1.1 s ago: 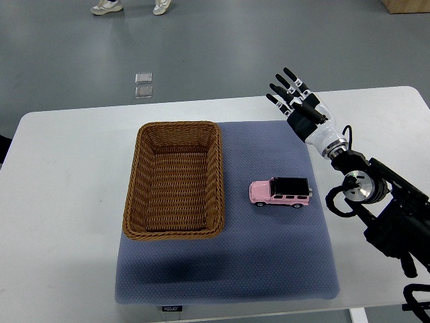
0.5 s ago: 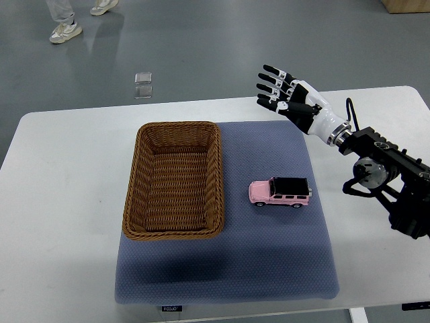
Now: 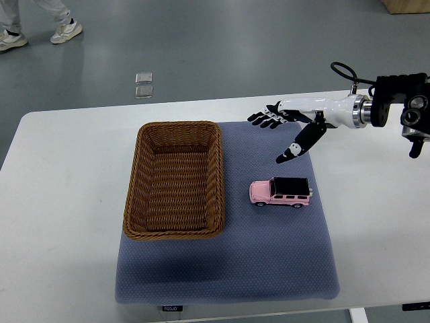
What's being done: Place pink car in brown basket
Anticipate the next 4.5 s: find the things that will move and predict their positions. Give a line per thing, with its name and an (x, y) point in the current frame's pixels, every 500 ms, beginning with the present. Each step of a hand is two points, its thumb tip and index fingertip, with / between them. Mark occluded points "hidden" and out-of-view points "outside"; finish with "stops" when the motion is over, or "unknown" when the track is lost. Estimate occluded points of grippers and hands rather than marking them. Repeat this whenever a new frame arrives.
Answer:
pink toy car: (280, 192) (280, 192) (280, 194) (282, 193) (283, 169) (245, 141) (196, 157) (185, 175) (179, 177) (175, 178)
black and white robot hand: (277, 161)/(249, 119) (286, 193)/(260, 152) (284, 203)/(265, 173) (278, 196)/(267, 179) (278, 170)/(268, 156) (240, 142)/(230, 127) (191, 158)/(181, 143) (189, 165)/(181, 151) (228, 109)/(226, 98) (265, 82)/(266, 71)

